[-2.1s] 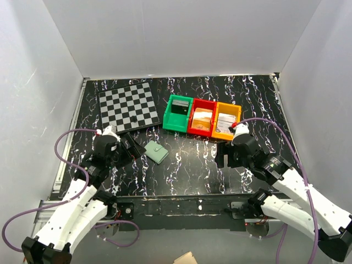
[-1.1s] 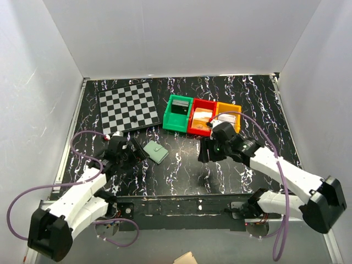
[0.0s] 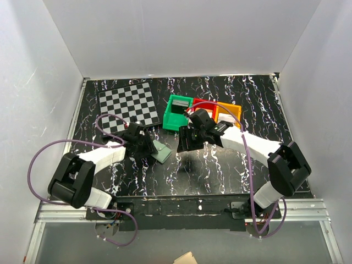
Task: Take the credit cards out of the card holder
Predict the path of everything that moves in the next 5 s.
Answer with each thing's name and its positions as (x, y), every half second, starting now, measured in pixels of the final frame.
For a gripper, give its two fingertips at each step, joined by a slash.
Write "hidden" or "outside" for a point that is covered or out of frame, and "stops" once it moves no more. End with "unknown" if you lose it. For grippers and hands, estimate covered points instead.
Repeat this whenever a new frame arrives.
green card holder: (160, 152) (167, 151) (165, 150) (165, 150) (166, 151) (169, 155) (171, 157) (173, 158) (176, 164) (178, 168) (178, 168)
robot's left gripper: (149, 156)/(157, 152) (157, 158)/(167, 155) (150, 164)/(159, 159) (148, 163)/(156, 158) (150, 160)/(157, 155) (152, 157)/(160, 153) (156, 157)/(163, 152) (164, 159)/(169, 156) (169, 167)/(173, 165) (164, 170)/(172, 167) (166, 170)/(173, 167)
robot's right gripper: (178, 151)/(186, 150) (184, 159)/(193, 158) (172, 146)/(179, 146) (168, 145)/(175, 145) (172, 149)/(176, 149) (177, 161)/(182, 160) (179, 152)/(186, 152) (181, 163)/(184, 163) (184, 172)/(187, 172) (189, 171)/(194, 170) (185, 171)/(192, 170)

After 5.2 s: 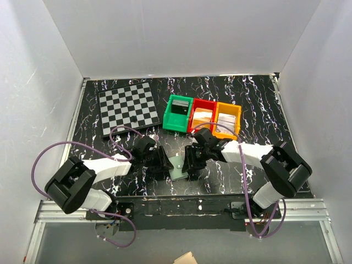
green card holder: (178, 168) (178, 168) (179, 167) (181, 163) (178, 156) (178, 155) (178, 155) (177, 155) (176, 156) (176, 154) (178, 148)
robot's left gripper: (167, 169)/(173, 167) (169, 169)/(173, 167) (165, 169)/(174, 165) (161, 167)/(171, 162) (169, 159)/(176, 156) (174, 156)/(178, 154) (173, 153)/(178, 152) (174, 148)/(174, 148) (175, 148)/(174, 148) (175, 150)/(175, 150) (177, 140)/(178, 140)
robot's right gripper: (182, 171)/(187, 171) (183, 173)/(185, 173) (185, 173)/(185, 173) (186, 168)/(186, 168) (183, 160)/(183, 160) (183, 160)/(183, 160) (183, 160)/(183, 160) (183, 160)/(183, 160) (182, 162)/(182, 162) (185, 161)/(186, 161) (190, 154)/(195, 150)

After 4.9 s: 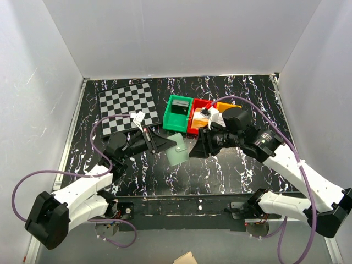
robot's right gripper: (189, 155)/(193, 152) (191, 147)/(199, 142) (181, 148)/(191, 142) (180, 148)/(189, 142) (179, 147)/(185, 144) (179, 147)/(183, 145) (181, 147)/(181, 146) stops

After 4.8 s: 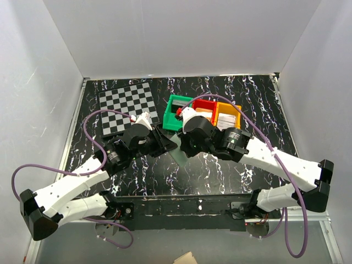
green card holder: (178, 151) (177, 152) (176, 153) (175, 154) (178, 155) (180, 160) (182, 166) (183, 167) (184, 165) (184, 165) (182, 167)
robot's left gripper: (173, 145)/(176, 144) (171, 146)/(174, 145) (170, 147)/(172, 147) (173, 148)/(175, 147) (175, 149)/(177, 148) (178, 152)/(179, 153) (179, 159)/(179, 162) (183, 160)/(182, 162) (185, 157)/(184, 160) (184, 158)/(183, 161) (183, 160)/(182, 162)
robot's right gripper: (182, 147)/(182, 147) (185, 148)/(185, 148) (185, 151)/(193, 147) (181, 155)/(191, 149) (188, 151)/(194, 148) (195, 150)/(201, 148) (203, 148)/(211, 144) (200, 154)/(206, 144) (191, 162)/(198, 154) (193, 162)/(198, 156) (192, 163)/(197, 156)

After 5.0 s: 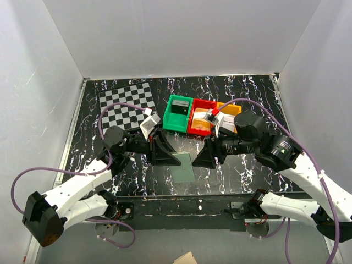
green card holder: (181, 167) (182, 167) (182, 167) (182, 166) (182, 166) (187, 157) (187, 155) (185, 160) (182, 168) (184, 168) (185, 167)
robot's left gripper: (183, 160)/(182, 162) (183, 159)/(182, 162) (183, 159)/(182, 161) (183, 158)/(182, 161) (183, 158)/(182, 161) (187, 150)/(187, 151) (186, 148)/(187, 150) (185, 152)/(185, 154) (182, 160)/(181, 163) (185, 161)/(184, 163) (186, 159)/(185, 162)
robot's right gripper: (192, 163)/(196, 157) (191, 164)/(196, 158) (191, 165)/(197, 157) (191, 163)/(198, 155) (191, 162)/(198, 154) (183, 150)/(195, 139) (190, 150)/(203, 140) (202, 152)/(213, 145) (209, 154)/(221, 145) (199, 156)/(207, 144) (197, 159)/(204, 148)

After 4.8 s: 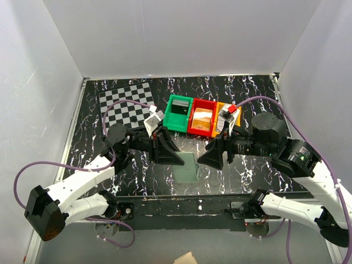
green card holder: (185, 167) (185, 166) (186, 164) (187, 161) (194, 155) (202, 148) (205, 143) (206, 142) (204, 143) (200, 144) (196, 144)
robot's left gripper: (186, 159)/(185, 162) (187, 158)/(186, 160) (188, 155)/(187, 157) (189, 153)/(188, 155) (189, 146)/(187, 155) (180, 141)/(185, 146) (187, 143)/(197, 144) (189, 143)/(201, 142) (193, 144)/(202, 143) (186, 145)/(199, 143) (182, 149)/(195, 144)
robot's right gripper: (197, 159)/(204, 148) (196, 160)/(203, 150) (194, 160)/(201, 149) (190, 163)/(193, 156) (192, 161)/(192, 161) (205, 146)/(205, 146) (212, 144)/(212, 144) (211, 143)/(211, 143) (212, 143)/(212, 143) (205, 145)/(205, 145) (203, 145)/(203, 145)

